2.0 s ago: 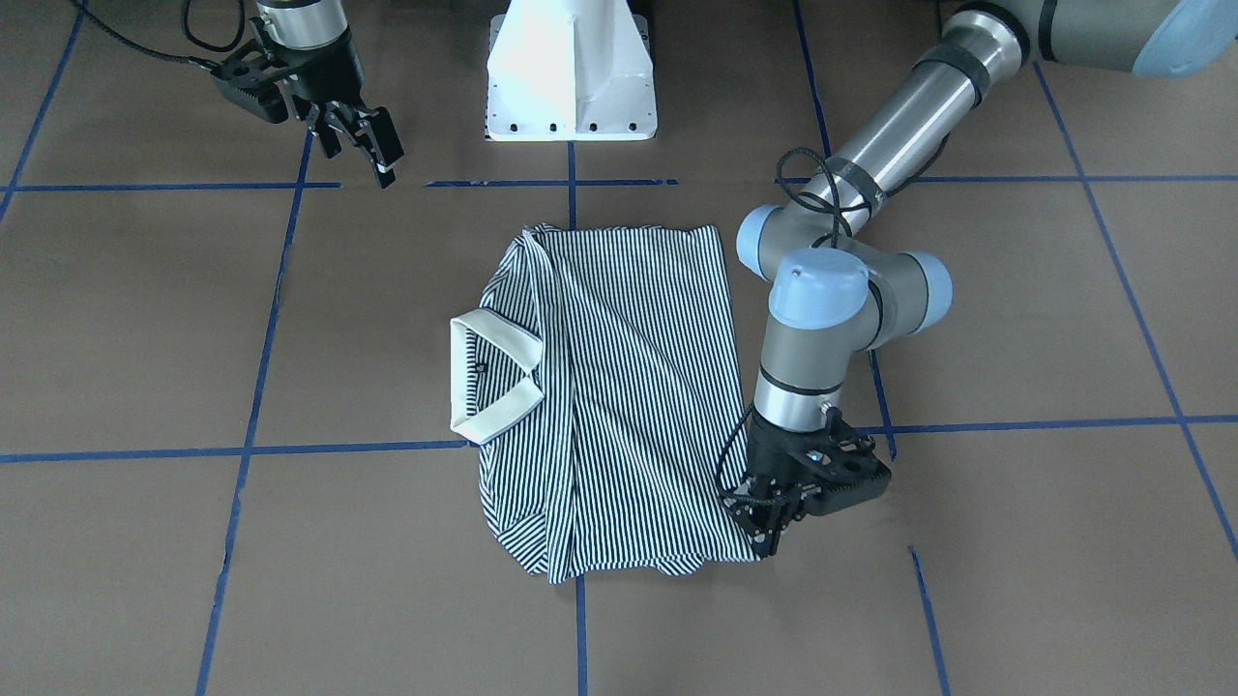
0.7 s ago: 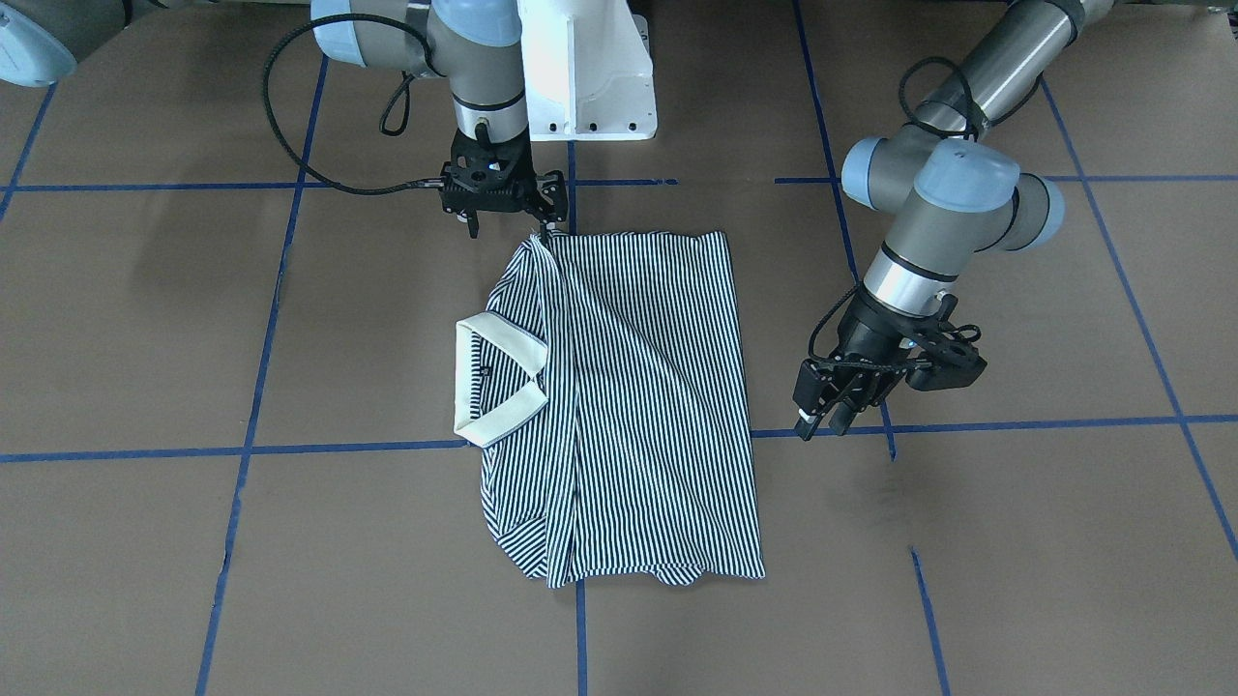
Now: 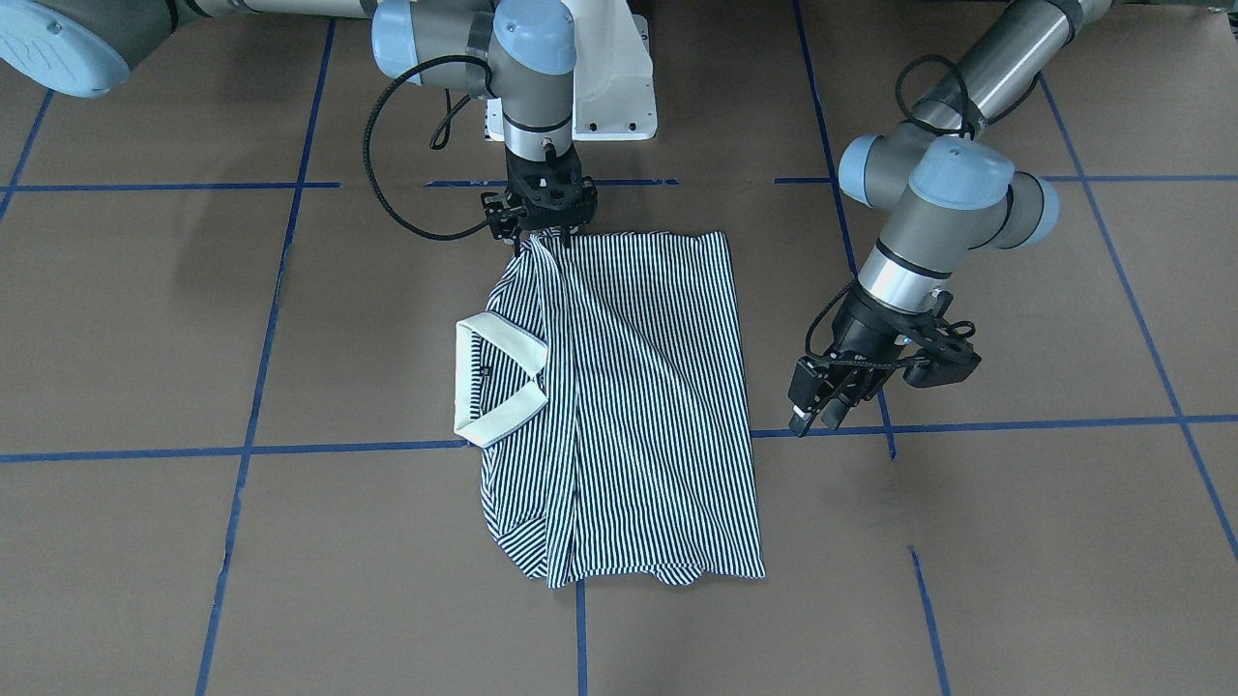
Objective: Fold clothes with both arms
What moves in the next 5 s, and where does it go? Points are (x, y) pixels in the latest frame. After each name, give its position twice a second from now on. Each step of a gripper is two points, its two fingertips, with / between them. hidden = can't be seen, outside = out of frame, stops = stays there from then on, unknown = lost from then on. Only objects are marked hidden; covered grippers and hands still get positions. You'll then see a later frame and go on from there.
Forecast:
robot's left gripper: (827, 434)/(795, 439) (821, 431)/(790, 436) (819, 430)/(788, 435) (816, 427)/(785, 431) (815, 420)/(784, 424) (818, 414)/(787, 418) stops
robot's right gripper: (564, 243)/(520, 252) (563, 247)/(516, 256) (548, 254)/(501, 262) (472, 250)/(422, 259) (491, 251)/(440, 260) (556, 291)/(508, 300) (571, 311)/(540, 316) (555, 317)/(554, 317) (547, 323)/(546, 323) (504, 310)/(502, 310) (513, 307)/(479, 311)

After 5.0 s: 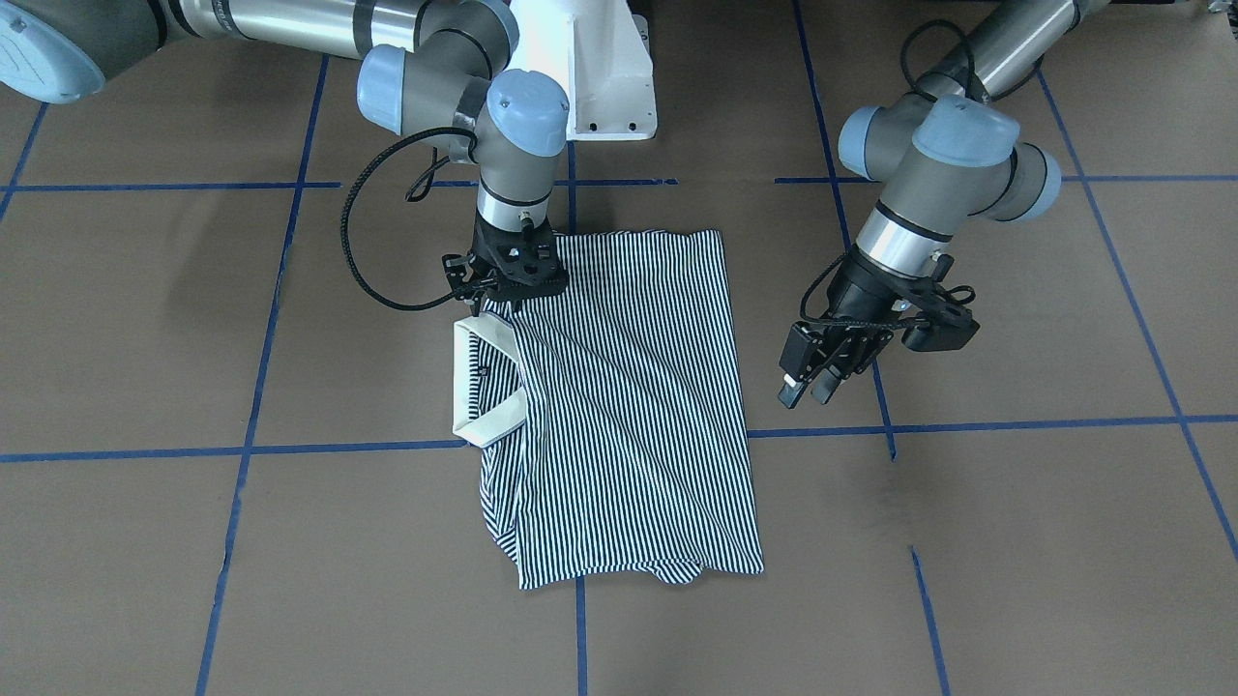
robot's left gripper: (815, 407)/(783, 410) (816, 402)/(784, 405) (816, 403)/(785, 406) (816, 403)/(785, 405) (816, 403)/(785, 405) (816, 402)/(785, 405) (817, 399)/(786, 402) (822, 394)/(791, 397) (827, 386)/(796, 388) (806, 350)/(777, 352) (733, 245)/(707, 249)
robot's right gripper: (513, 307)/(479, 311) (531, 288)/(487, 282) (540, 255)/(505, 239) (544, 260)/(509, 241) (542, 266)/(505, 245) (542, 267)/(506, 246) (542, 266)/(509, 247) (537, 257)/(525, 251) (537, 248)/(532, 246) (527, 239)/(524, 237) (520, 232)/(516, 230)

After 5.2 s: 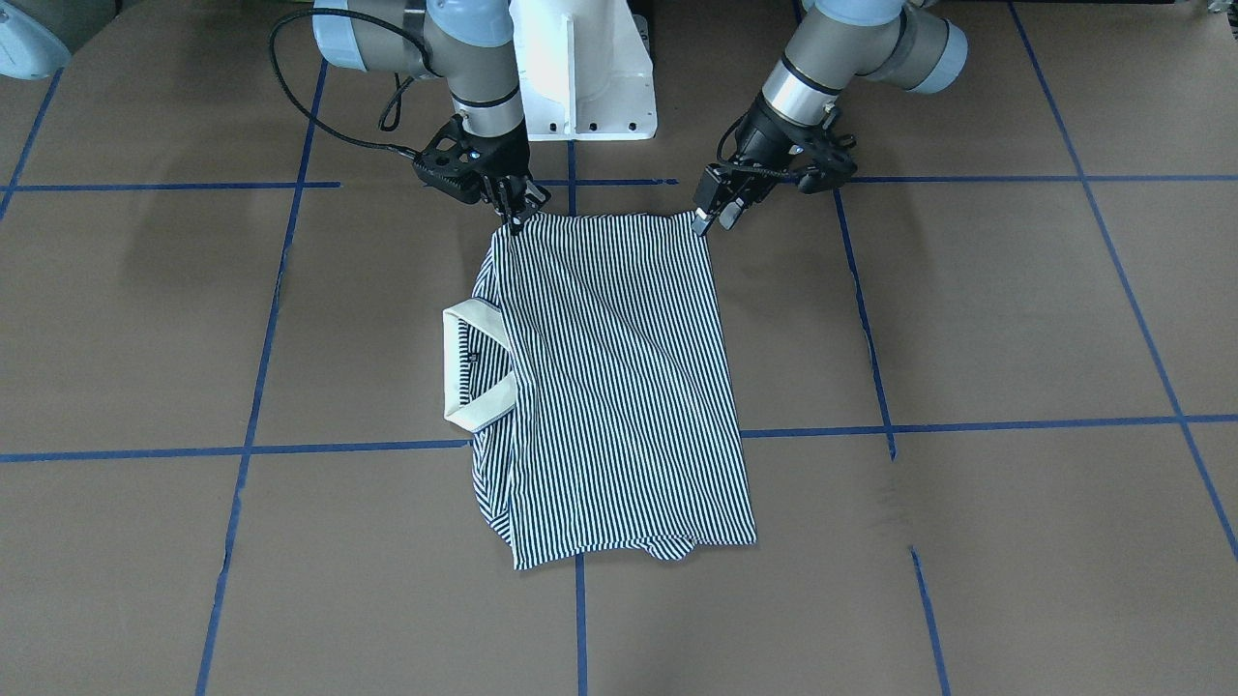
striped shirt with white collar: (604, 389) (604, 389) (604, 389) (604, 389) (604, 389) (604, 389) (583, 346) (562, 302) (558, 313) (560, 339) (561, 358)
robot's left gripper: (722, 233)/(696, 238) (708, 219)/(682, 225) (706, 215)/(681, 221) (704, 217)/(683, 222) (704, 220)/(683, 225) (694, 222)/(686, 224) (683, 205)/(682, 205) (665, 149)/(664, 149) (653, 131)/(652, 132) (659, 211)/(658, 211) (670, 297)/(669, 298)
robot's right gripper: (518, 231)/(514, 229) (517, 230)/(513, 228) (517, 230)/(513, 228) (517, 229)/(513, 227) (517, 228)/(514, 226) (516, 229)/(512, 227) (503, 219)/(499, 217) (467, 152)/(463, 150) (458, 178)/(454, 175) (469, 271)/(465, 268) (485, 364)/(481, 361)

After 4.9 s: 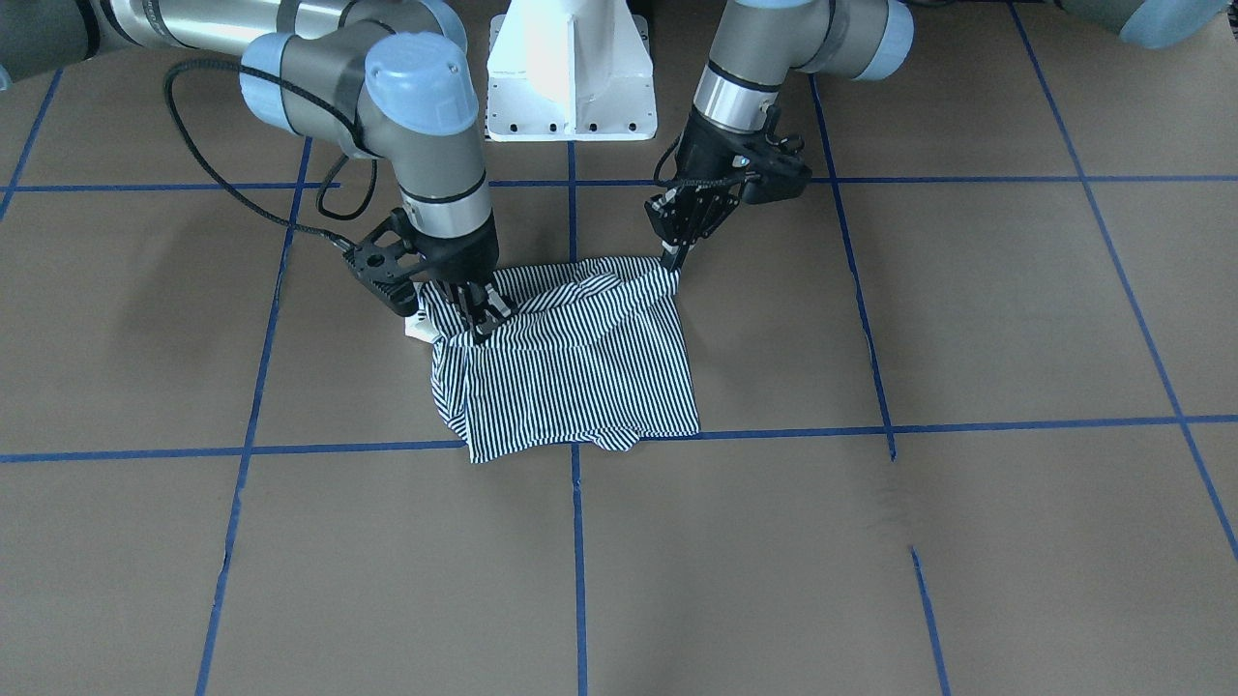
robot's left gripper: (666, 264)/(665, 264) (717, 419)/(705, 422) (746, 445)/(715, 452) (654, 383)/(654, 383) (608, 356)/(607, 356) (615, 397)/(615, 397) (667, 500)/(666, 500) (705, 477)/(704, 477) (771, 382)/(770, 382) (831, 333)/(831, 333) (855, 308)/(854, 308)
robot's right gripper: (482, 335)/(478, 332) (500, 465)/(470, 443) (480, 497)/(420, 458) (456, 476)/(394, 442) (456, 470)/(394, 437) (459, 468)/(396, 435) (469, 459)/(407, 427) (512, 412)/(450, 385) (518, 370)/(457, 349) (544, 351)/(486, 332) (555, 348)/(537, 343)

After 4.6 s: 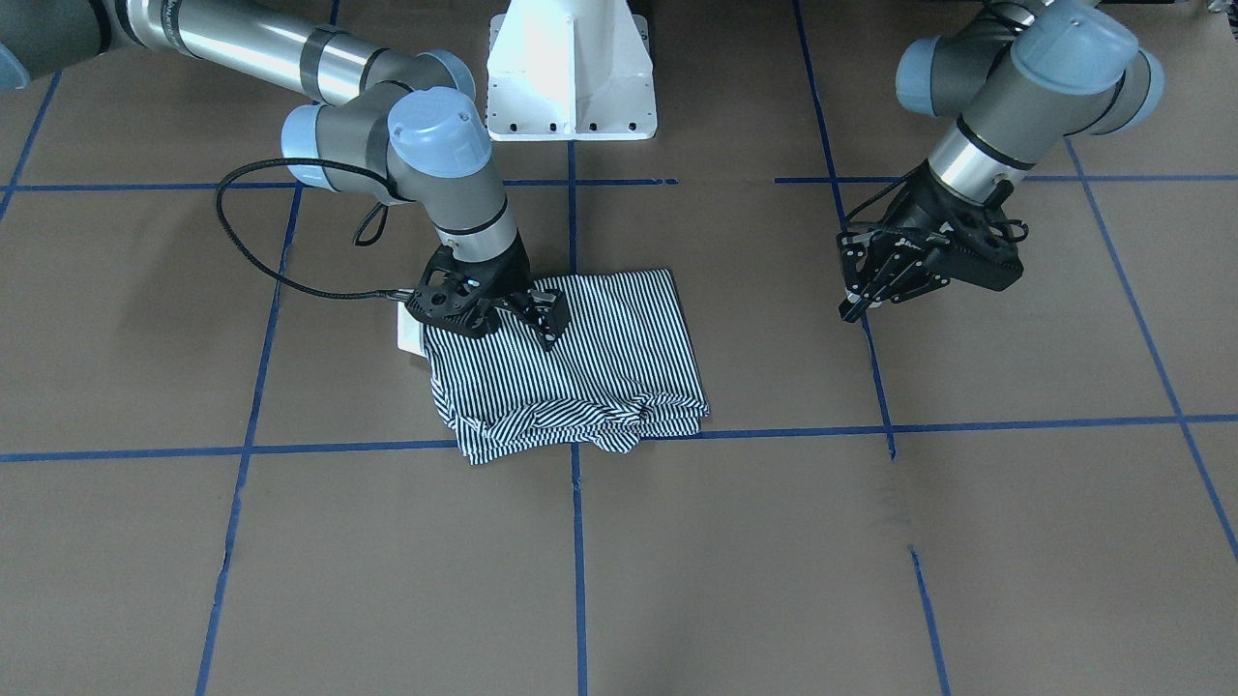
robot's left gripper: (841, 325)/(841, 325) (856, 307)/(855, 307) (856, 306)/(855, 306) (857, 303)/(857, 303) (872, 306)/(872, 306) (973, 331)/(972, 331) (1137, 320)/(1116, 314) outside/(1234, 258) outside outside outside
robot's right gripper: (551, 346)/(496, 329) (554, 355)/(543, 352) (535, 399)/(535, 399) (497, 476)/(497, 476) (383, 527)/(383, 527) (156, 476)/(156, 476) outside outside outside outside outside

